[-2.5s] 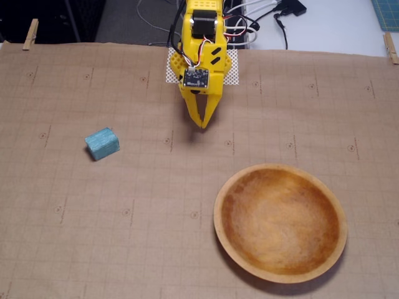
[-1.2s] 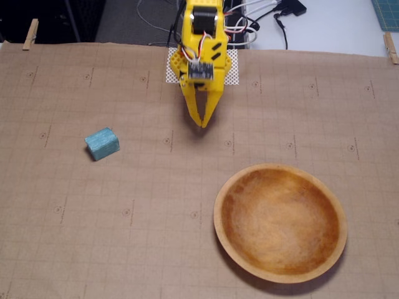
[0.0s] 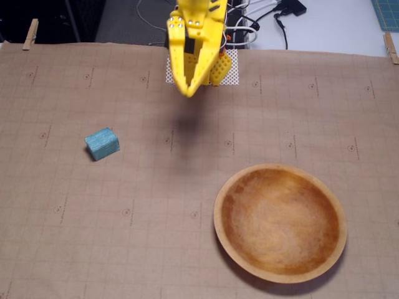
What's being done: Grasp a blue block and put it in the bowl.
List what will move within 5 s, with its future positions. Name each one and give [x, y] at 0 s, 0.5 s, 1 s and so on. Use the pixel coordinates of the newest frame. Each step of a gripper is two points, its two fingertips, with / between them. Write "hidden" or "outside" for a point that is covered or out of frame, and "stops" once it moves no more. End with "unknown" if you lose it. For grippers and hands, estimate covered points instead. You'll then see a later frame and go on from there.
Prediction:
gripper: [189, 95]/[189, 95] [136, 128]/[136, 128] [89, 113]/[88, 113] [97, 128]/[78, 114] [101, 126]/[63, 98] [106, 124]/[68, 95] [110, 123]/[74, 95] [117, 144]/[75, 120] [121, 157]/[80, 135] [116, 162]/[78, 138] [123, 163]/[91, 137]

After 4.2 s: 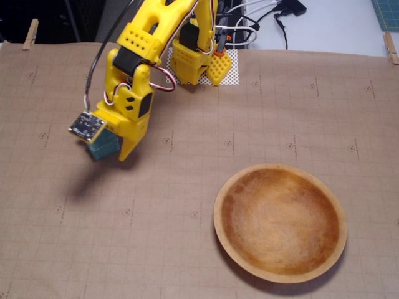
blue block: [102, 144] [102, 144] [102, 144] [102, 144] [102, 144] [102, 144] [102, 144] [104, 147] [108, 153] [112, 156] [110, 156]
gripper: [120, 157]/[81, 134] [117, 164]/[82, 139] [125, 165]/[94, 138] [124, 164]/[96, 136] [121, 163]/[99, 133] [114, 159]/[95, 128] [112, 160]/[93, 130] [111, 163]/[100, 144] [111, 163]/[104, 151] [115, 165]/[107, 154] [116, 167]/[108, 156]

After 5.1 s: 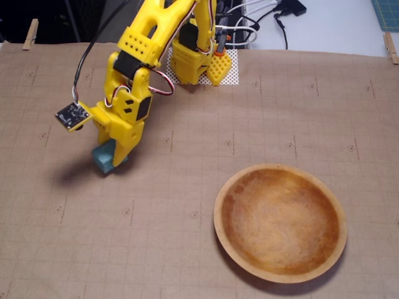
blue block: [110, 156] [108, 155] [147, 144] [187, 133] [222, 140] [247, 174] [257, 194] [268, 213] [274, 229] [277, 231] [280, 234]
gripper: [115, 166]/[106, 155] [111, 165]/[102, 156] [137, 157]/[123, 151] [185, 131]/[167, 129] [236, 139]/[217, 141] [256, 182]/[239, 185] [264, 202]/[249, 205] [272, 220]/[256, 223] [282, 235]/[267, 238] [281, 242]/[266, 245] [285, 243]/[270, 247]

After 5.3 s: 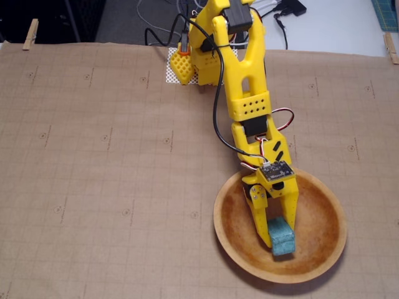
gripper: [289, 242]/[274, 246] [290, 240]/[266, 247] [291, 238]/[253, 250] [290, 225]/[263, 233] [296, 208]/[269, 217] [295, 193]/[271, 202] [262, 173]/[261, 173] [231, 161]/[231, 161] [217, 148]/[217, 148] [208, 139]/[208, 139] [207, 134]/[207, 134]

